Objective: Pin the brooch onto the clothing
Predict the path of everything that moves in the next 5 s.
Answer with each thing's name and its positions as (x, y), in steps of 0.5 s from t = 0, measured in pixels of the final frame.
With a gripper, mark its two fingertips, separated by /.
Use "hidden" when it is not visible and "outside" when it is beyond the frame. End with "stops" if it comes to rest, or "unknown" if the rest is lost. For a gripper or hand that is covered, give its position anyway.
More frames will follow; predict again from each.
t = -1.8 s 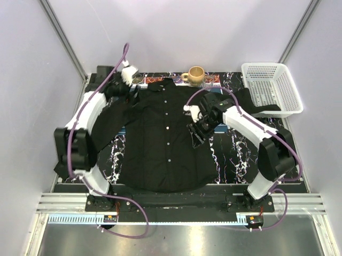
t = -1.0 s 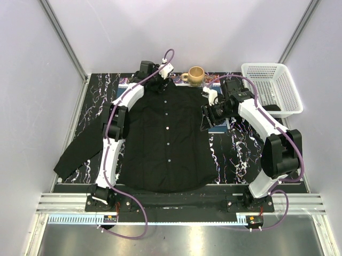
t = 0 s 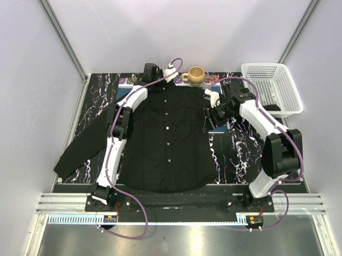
robot's left gripper: (165, 81)/(165, 81) (167, 87)/(167, 87) (167, 81)/(165, 87) (160, 76)/(156, 90) (135, 86)/(149, 105) (124, 113)/(140, 127) (133, 123)/(146, 138) (138, 128)/(149, 142) (140, 127)/(151, 141) (142, 131)/(152, 144) (143, 130)/(153, 144)
robot's right gripper: (204, 131)/(209, 129) (204, 132)/(210, 129) (205, 131)/(211, 129) (206, 129)/(214, 124) (214, 110)/(229, 101) (230, 148)/(245, 136) (245, 168)/(262, 157) (246, 151)/(260, 141) (263, 138)/(268, 125) (262, 138)/(263, 129) (264, 136)/(265, 130)

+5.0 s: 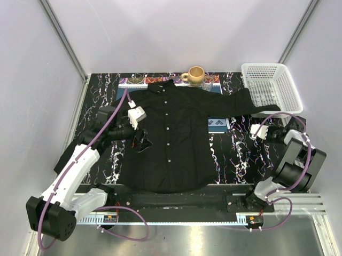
sparkly brooch: hidden hidden hidden hidden hidden hidden (228, 133) (205, 133) (188, 129) (183, 130) (181, 136)
robot's left gripper: (143, 130)/(153, 144) (143, 131)/(153, 144) (143, 131)/(153, 144) (142, 131)/(152, 144) (142, 131)/(152, 144) (142, 132)/(152, 144) (144, 130)/(152, 145) (147, 132)/(153, 145) (155, 127)/(160, 140) (164, 121)/(168, 133) (172, 123)/(174, 137)
robot's right gripper: (264, 136)/(265, 130) (263, 136)/(264, 131) (262, 134)/(264, 129) (261, 133)/(262, 128) (261, 130)/(261, 130) (258, 131)/(258, 131) (240, 133)/(240, 133) (205, 132)/(205, 132) (190, 128)/(190, 128) (187, 130)/(187, 130) (185, 137)/(185, 137)

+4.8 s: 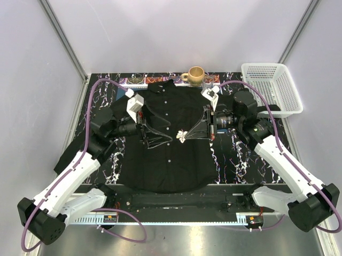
sparkly brooch: (182, 136) (181, 137) (180, 137) (180, 135) (180, 134) (180, 134) (180, 134) (182, 133) (180, 134) (177, 134) (175, 133)
robot's left gripper: (170, 123)/(172, 137) (175, 126)/(177, 140) (178, 128)/(179, 138) (178, 129)/(180, 137) (179, 129)/(181, 135) (180, 131)/(180, 133) (178, 128)/(180, 136) (168, 128)/(170, 141) (168, 123)/(170, 133) (175, 130)/(176, 138) (176, 134)/(176, 135)

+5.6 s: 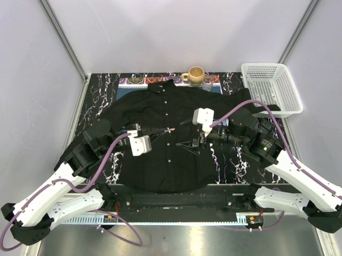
sparkly brooch: (169, 130) (171, 133) (169, 136) (168, 141) (166, 142) (165, 142) (165, 141) (165, 141) (166, 141) (166, 141) (152, 123)
robot's left gripper: (168, 130)/(168, 130) (169, 132)/(169, 132) (169, 135)/(169, 135) (166, 142)/(166, 142) (166, 142)/(166, 142) (166, 139)/(166, 146) (167, 141)/(167, 144) (167, 141)/(167, 145) (168, 142)/(168, 144) (168, 142)/(168, 142) (153, 125)/(153, 125)
robot's right gripper: (176, 143)/(180, 125) (175, 139)/(176, 131) (175, 143)/(176, 134) (170, 143)/(171, 132) (169, 141)/(169, 141) (168, 142)/(168, 142) (167, 141)/(167, 141) (167, 141)/(167, 141) (167, 142)/(167, 142) (167, 142)/(167, 142) (171, 142)/(176, 122)

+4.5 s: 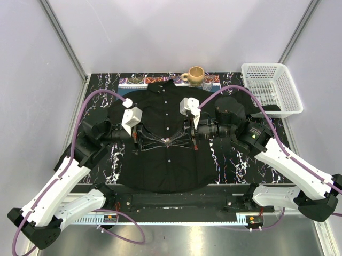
sparkly brooch: (166, 141) (150, 121) (129, 105) (126, 107) (127, 108) (130, 111) (131, 111) (133, 113) (135, 115) (138, 112) (140, 110)
black button-up shirt: (167, 134) (167, 134) (167, 134) (167, 134) (167, 136) (167, 142) stops
robot's left gripper: (168, 142)/(168, 142) (150, 123)/(150, 123) (130, 107)/(130, 107) (126, 109)/(126, 109) (127, 108)/(127, 108) (130, 111)/(130, 111) (132, 113)/(132, 113) (134, 116)/(134, 116) (133, 115)/(133, 115) (134, 113)/(134, 113) (140, 111)/(140, 111)
robot's right gripper: (167, 143)/(167, 142) (172, 139)/(178, 120) (166, 142)/(170, 130) (159, 137)/(161, 131) (158, 142)/(159, 136) (157, 159)/(157, 152) (156, 125)/(158, 114) (149, 126)/(150, 115) (151, 130)/(150, 121) (151, 125)/(151, 125) (150, 120)/(150, 120)

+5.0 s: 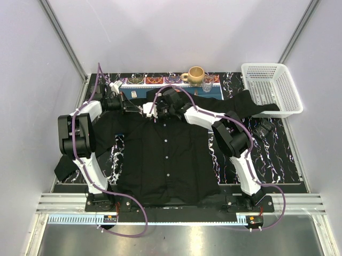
sparkly brooch: (141, 110) (143, 112) (146, 115) (147, 115) (147, 115) (147, 115) (147, 115) (147, 116) hidden hidden (150, 120)
robot's left gripper: (140, 110)/(140, 110) (143, 113)/(143, 113) (146, 116)/(146, 116) (146, 117)/(146, 117) (147, 116)/(147, 116) (147, 116)/(147, 116) (147, 116)/(147, 116) (148, 119)/(148, 119) stops

